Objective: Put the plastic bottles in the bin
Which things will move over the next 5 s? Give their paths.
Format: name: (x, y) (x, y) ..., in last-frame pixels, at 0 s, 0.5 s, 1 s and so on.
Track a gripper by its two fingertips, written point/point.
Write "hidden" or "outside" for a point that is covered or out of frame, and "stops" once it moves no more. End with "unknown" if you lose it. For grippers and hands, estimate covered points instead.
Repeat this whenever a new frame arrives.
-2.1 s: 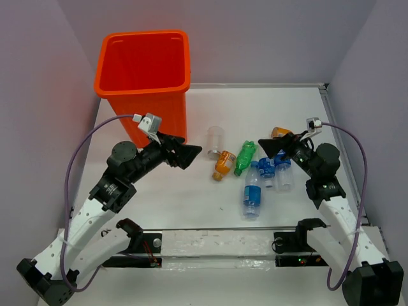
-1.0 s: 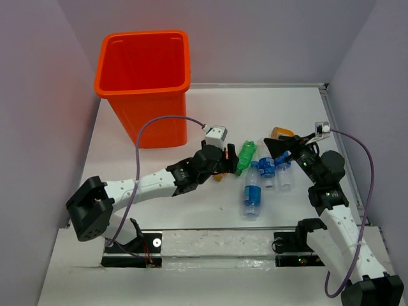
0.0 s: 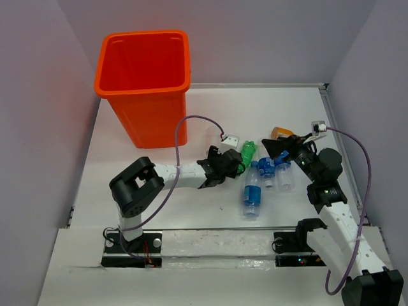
orange juice bottle: hidden hidden hidden (212, 115) (168, 66) hidden hidden hidden hidden hidden hidden
clear bottle with silver lid: (214, 142) hidden hidden (214, 142) (216, 143) (215, 142) (214, 142) (215, 142) (222, 135) (203, 68) hidden
robot's left gripper: (216, 162)/(232, 166) (216, 163)/(232, 168) (213, 160)/(228, 163) (203, 116)/(221, 118) (132, 27)/(153, 17) (138, 63)/(163, 56) (161, 132)/(181, 139) (163, 149)/(182, 155) (163, 150)/(182, 156) (166, 151)/(184, 157) (167, 152)/(186, 157)
robot's right gripper: (263, 138)/(277, 137) (263, 139)/(277, 137) (262, 139)/(276, 138) (260, 140)/(274, 139) (248, 147)/(260, 145) (235, 150)/(249, 146) (218, 139)/(235, 137) (208, 136)/(226, 137) (215, 139)/(230, 140) (203, 63)/(221, 59) (150, 56)/(169, 45)

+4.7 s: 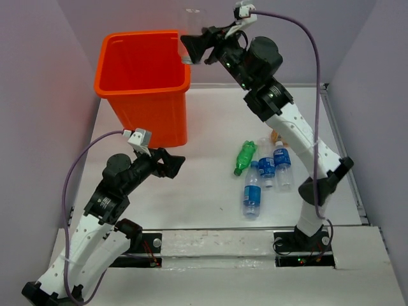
green bottle: (245, 157) (245, 157) (245, 157) (245, 157) (243, 157) (237, 147) (227, 130) (172, 69) hidden hidden hidden
water bottle with blue cap: (252, 191) (252, 191) (252, 191) (252, 191) (252, 191) (252, 190) (250, 188) (247, 181) (239, 155) (215, 102) (182, 58)
robot's left gripper: (166, 151)/(185, 157) (169, 153)/(188, 158) (199, 161)/(218, 166) (230, 145)/(249, 152) (235, 145)/(252, 152) (235, 148)/(247, 152) (223, 135)/(237, 139) (175, 63)/(193, 61) (121, 32)/(146, 22) (133, 86)/(155, 84) (164, 153)/(181, 156)
robot's right gripper: (182, 35)/(200, 29) (146, 65)/(165, 53) (233, 114)/(244, 112) (260, 166)/(277, 169) (253, 184)/(271, 188) (247, 192)/(265, 195) (245, 191)/(257, 193) (242, 186)/(253, 187) (237, 165)/(246, 163) (216, 112)/(226, 108) (175, 53)/(187, 48)

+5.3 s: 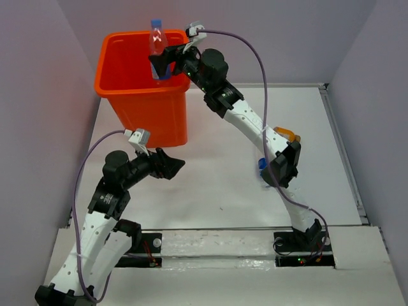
blue-label bottle with white cap: (266, 163) (266, 163) (266, 163) (266, 163) (257, 163) (235, 163) (226, 160) (202, 129) (163, 62) (164, 83) hidden
blue-label bottle with white cap: hidden (283, 167) (283, 167) (283, 167) (283, 167) (283, 167) (280, 167) (269, 167) (252, 166) (245, 148) (212, 93)
robot's left gripper: (168, 156)/(184, 161) (207, 167)/(222, 174) (241, 159)/(261, 163) (255, 153)/(275, 156) (248, 150)/(264, 152) (226, 160)/(240, 163) (226, 152)/(240, 155) (198, 117)/(214, 119) (139, 31)/(158, 22) (130, 40)/(155, 30) (139, 111)/(161, 113)
robot's right gripper: (148, 57)/(168, 47) (235, 74)/(256, 69) (276, 136)/(293, 142) (281, 141)/(298, 147) (277, 152)/(293, 159) (277, 160)/(296, 170) (272, 160)/(290, 167) (263, 168)/(272, 171) (251, 168)/(258, 169) (245, 153)/(252, 153) (212, 94)/(219, 92)

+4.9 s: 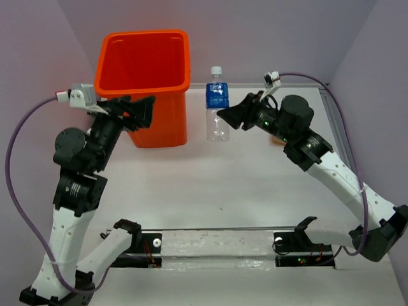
blue-label bottle with white cap: (217, 105) (180, 60) (156, 81) hidden hidden hidden hidden hidden hidden hidden hidden
orange juice bottle: (285, 136) (285, 136) (285, 136) (285, 136) (285, 136) (284, 137) (281, 136) (235, 109) (185, 69) (150, 62) hidden
robot's left gripper: (133, 94)/(156, 94) (160, 155)/(178, 158) (163, 154)/(180, 158) (166, 156)/(183, 162) (169, 157)/(185, 165) (170, 158)/(186, 165) (170, 158)/(187, 165) (170, 158)/(187, 165) (170, 158)/(186, 165) (169, 157)/(186, 164) (167, 154)/(184, 162)
robot's right gripper: (219, 111)/(226, 109) (176, 37)/(185, 35) (170, 61)/(190, 53) (267, 127)/(289, 129) (275, 139)/(294, 129) (277, 145)/(291, 131) (276, 137)/(287, 129) (228, 111)/(242, 102) (161, 63)/(174, 49) (142, 72)/(161, 54) (230, 114)/(252, 99)

